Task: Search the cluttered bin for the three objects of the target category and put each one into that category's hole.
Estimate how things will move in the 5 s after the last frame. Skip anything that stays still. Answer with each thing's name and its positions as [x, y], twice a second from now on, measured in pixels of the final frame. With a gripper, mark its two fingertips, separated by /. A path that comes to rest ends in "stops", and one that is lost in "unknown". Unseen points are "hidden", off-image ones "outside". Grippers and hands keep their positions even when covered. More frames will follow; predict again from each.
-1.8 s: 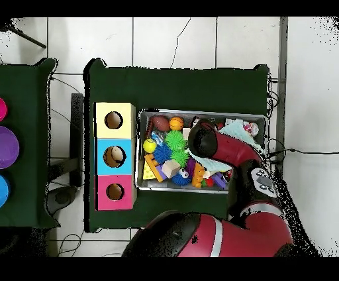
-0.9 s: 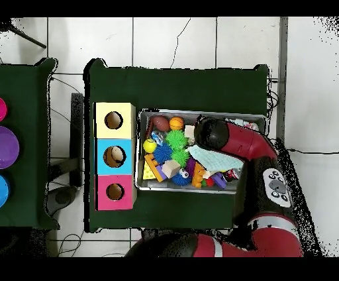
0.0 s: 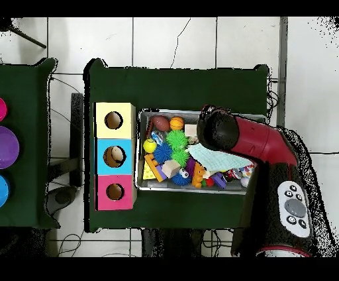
gripper: [222, 110]/[222, 110] [212, 119]/[212, 119] [196, 132]/[196, 132] [177, 146]/[177, 146] [169, 158]/[169, 158] [156, 167]/[156, 167] [147, 178]/[147, 178] [143, 183]/[143, 183] [132, 190]/[132, 190] [127, 194]/[127, 194] [127, 187]/[127, 187]

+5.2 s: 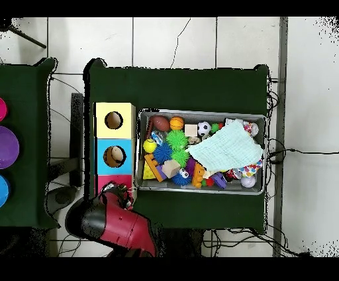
gripper: [128, 186]/[128, 186] [127, 186]/[127, 186] [121, 192]/[121, 192] [116, 187]/[124, 194] [123, 188]/[130, 196] [131, 190]/[139, 198] [136, 188]/[144, 196] [168, 170]/[176, 179] [182, 157]/[190, 166] [184, 152]/[192, 160] [189, 150]/[197, 157]

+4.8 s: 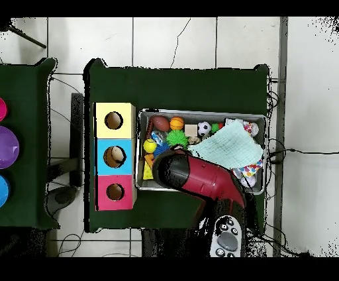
mint green cloth: [229, 148] [229, 148] [229, 148] [229, 148] [229, 148] [227, 149] [227, 150] [227, 150] [226, 147] [219, 139] [203, 132]
gripper: [187, 151]/[195, 158] [195, 147]/[204, 154] [207, 141]/[216, 148] [220, 134]/[229, 140] [224, 136]/[233, 142] [221, 142]/[230, 147] [223, 140]/[230, 144] [227, 141]/[227, 141] [224, 140]/[224, 140] [216, 135]/[216, 135] [202, 128]/[202, 128]

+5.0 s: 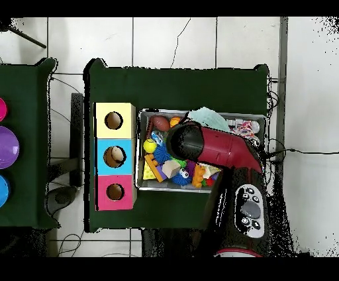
mint green cloth: [202, 131] [173, 131] [164, 133] [172, 134] [180, 136] stops
gripper: [198, 127]/[198, 127] [168, 128]/[168, 128] [159, 132]/[159, 132] [179, 137]/[179, 137] [186, 135]/[194, 140] [186, 136]/[195, 143] [195, 139]/[204, 146] [219, 140]/[228, 147] [234, 140]/[243, 147] [232, 140]/[241, 146] [234, 147]/[243, 153]

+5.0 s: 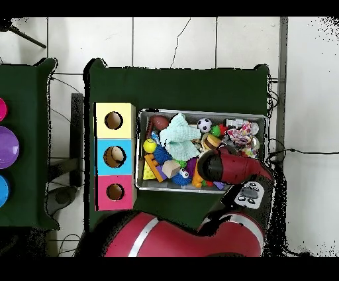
colourful polka-dot cloth: [244, 160] [244, 161] [244, 162] [244, 159] [239, 152] [231, 146] [228, 145] [232, 150] [238, 156] [242, 160] [244, 163]
gripper: [233, 146]/[242, 152] [238, 151]/[247, 156] [249, 157]/[249, 157] [250, 148]/[250, 148] [241, 134]/[241, 134] [224, 131]/[224, 131] [218, 128]/[218, 128] [236, 141]/[236, 141] [243, 145]/[252, 152] [250, 150]/[259, 157] [249, 151]/[258, 158]

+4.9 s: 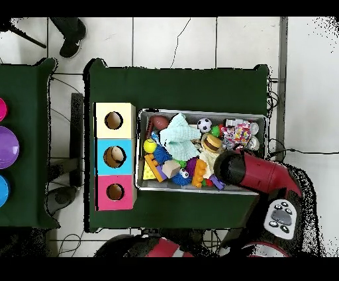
colourful polka-dot cloth: [244, 162] [245, 164] [245, 163] [246, 163] [246, 164] [244, 164] [242, 158] [239, 148] [232, 139] [218, 133] [205, 129]
purple bowl: [1, 147] [1, 147] [1, 147] hidden hidden hidden hidden hidden [0, 195] hidden [0, 202]
gripper: [251, 150]/[260, 157] [246, 156]/[254, 164] [242, 162]/[250, 169] [242, 165]/[250, 173] [241, 164]/[248, 171] [243, 167]/[243, 167] [241, 163]/[241, 163] [237, 154]/[237, 154] [230, 143]/[230, 143] [218, 139]/[218, 139] [202, 133]/[202, 133]

